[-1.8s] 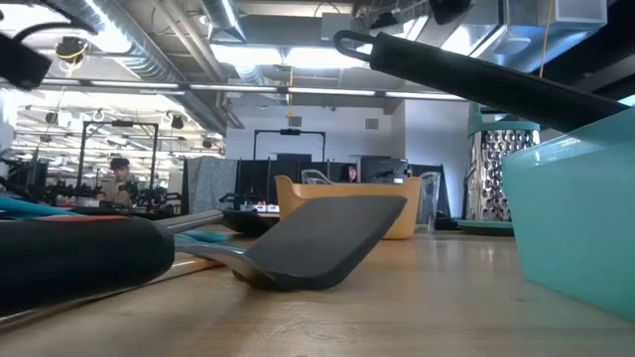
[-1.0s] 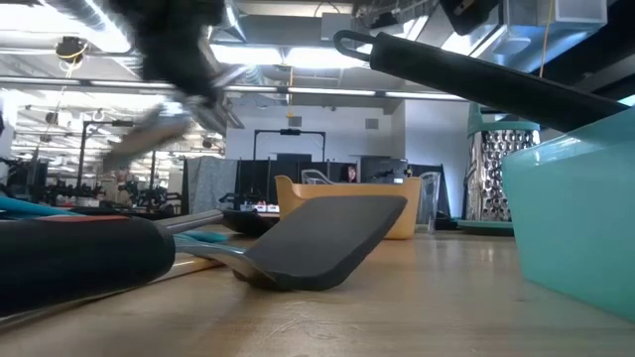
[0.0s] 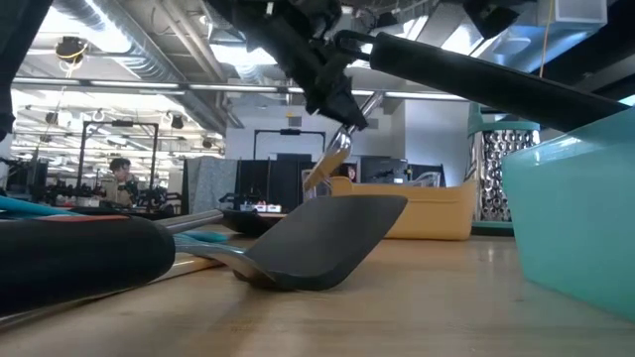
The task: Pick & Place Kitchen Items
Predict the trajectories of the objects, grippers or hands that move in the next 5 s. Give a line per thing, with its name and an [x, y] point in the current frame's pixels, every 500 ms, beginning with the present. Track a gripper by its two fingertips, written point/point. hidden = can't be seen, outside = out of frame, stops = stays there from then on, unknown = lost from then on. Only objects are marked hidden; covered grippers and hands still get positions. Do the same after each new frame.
metal utensil with wooden handle: [341, 142] [373, 105] [373, 157] [344, 173] [334, 188] hidden hidden hidden hidden hidden hidden
orange plastic basket: [403, 209] [403, 209] [396, 209] [349, 207] [322, 206] [315, 205] stops
robot's left gripper: [362, 125]/[364, 124] [393, 74]/[395, 71] [387, 146]/[389, 145] [345, 176]/[346, 175] [345, 192]/[347, 192] [339, 202]/[342, 202] [340, 190]/[344, 191] [350, 88]/[356, 80] outside outside [70, 33]/outside

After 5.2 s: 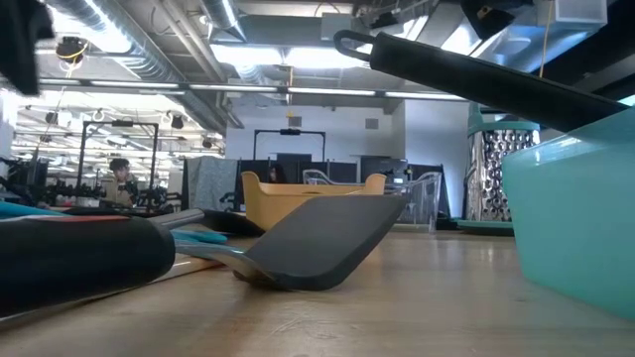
thin metal knife: hidden hidden hidden hidden hidden [50, 134] [187, 78] [313, 91] [339, 72] [347, 73] [337, 94]
robot's left gripper: [27, 92]/[10, 72] outside outside outside outside outside [225, 94]/[224, 94] [336, 99]/[337, 98] [352, 65]/[352, 64] [360, 54]/[360, 53] [353, 92]/[353, 91]
robot's right gripper: outside outside outside outside outside outside outside outside outside [399, 2]/[398, 8] outside

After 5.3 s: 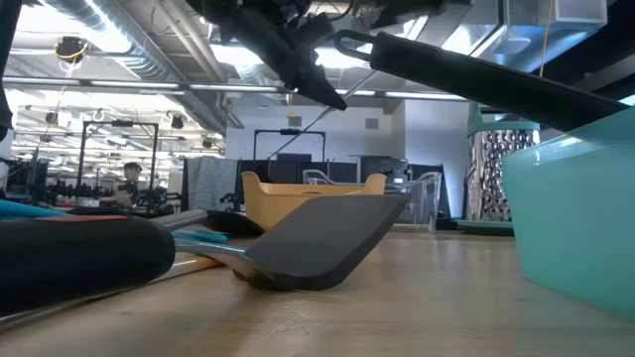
thin metal knife: [328, 110] [321, 105] [313, 100] [312, 99] [312, 100] [312, 99] [362, 106] [392, 156] [395, 182] [398, 208] [401, 218]
robot's left gripper: [344, 104]/[344, 104] [337, 102]/[337, 102] [337, 101]/[337, 101] [339, 99]/[339, 98] [339, 99]/[339, 99] [335, 99]/[335, 98] [331, 81]/[331, 80] [312, 65]/[312, 63] [295, 26]/[296, 21] outside outside
robot's right gripper: [372, 1]/[378, 13] [348, 81]/[352, 82] [357, 94]/[359, 95] [357, 95]/[358, 97] [359, 110]/[359, 110] [359, 111]/[360, 111] [373, 120]/[374, 120] [400, 151]/[402, 151] [403, 183]/[404, 182] [404, 210]/[405, 210] [411, 218]/[412, 217]

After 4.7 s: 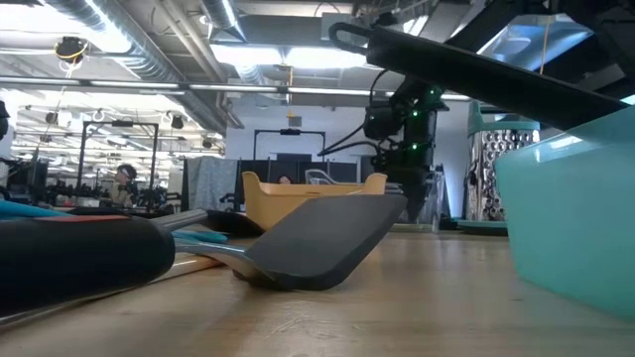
thin metal knife: [400, 215] [402, 220] [382, 192] [387, 223] stops
clear plastic bin: [375, 202] [377, 201] [365, 171] [371, 201] stops
robot's left gripper: outside outside outside outside [270, 1]/outside [245, 55]/[238, 42] outside outside outside outside outside
robot's right gripper: [410, 217]/[411, 217] [409, 218]/[414, 216] [379, 160]/[386, 159] [376, 145]/[383, 145] [383, 137]/[388, 145] [395, 104]/[396, 116] outside/[428, 27] [420, 69]/[421, 83] [413, 40]/[407, 61] [413, 40]/[407, 60] [389, 25]/[386, 44]

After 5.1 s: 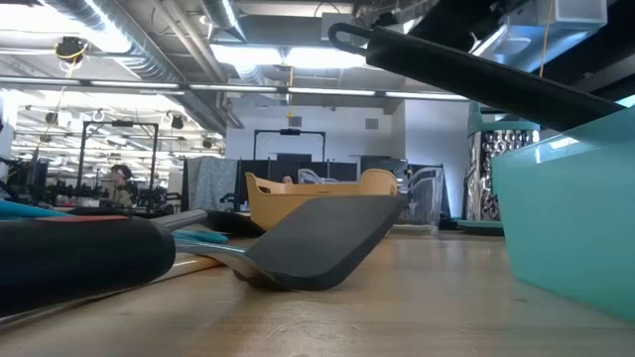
robot's left gripper: outside [323, 27]/[324, 16] [329, 59]/[333, 54] [334, 24]/[335, 17] outside outside [264, 36]/[262, 19] [178, 110]/[184, 93] [41, 157]/[43, 151] [84, 161]/[97, 155] [146, 220]/[154, 218]
robot's right gripper: [397, 43]/[393, 58] [383, 85]/[375, 98] [375, 84]/[369, 92] [361, 34]/[360, 45] outside outside outside outside/[355, 18] [365, 5]/[357, 24] [367, 13]/[359, 32] [371, 19]/[364, 37]

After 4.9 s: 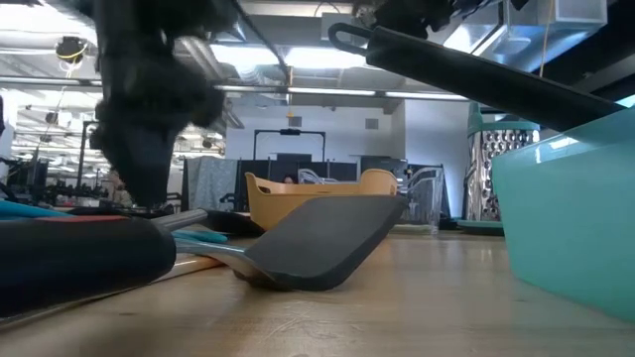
orange plastic basket: [321, 204] [321, 204] [321, 204] [321, 204] [321, 204] [321, 204] [324, 203] [364, 209] stops
black spatula with steel shaft: [145, 227] [145, 227] [145, 227] [145, 228] [145, 228] [144, 226] [141, 223] [134, 168] [144, 174] [172, 158] [188, 110]
robot's left gripper: [148, 204]/[158, 200] [134, 210]/[140, 207] [189, 179]/[198, 169] [182, 186]/[196, 175] [187, 212]/[202, 205] [179, 234]/[194, 232] [178, 234]/[185, 233] [189, 177]/[192, 174] [203, 171]/[204, 171] [231, 137]/[234, 137] [244, 96]/[246, 95]
robot's right gripper: [371, 14]/[363, 32] [373, 36]/[369, 51] [388, 21]/[383, 37] [421, 21]/[412, 37] [420, 21]/[411, 38] [420, 21]/[411, 38] [420, 21]/[411, 38] [420, 21]/[411, 38] [420, 21]/[411, 38] [419, 20]/[411, 37] [409, 14]/[401, 31]

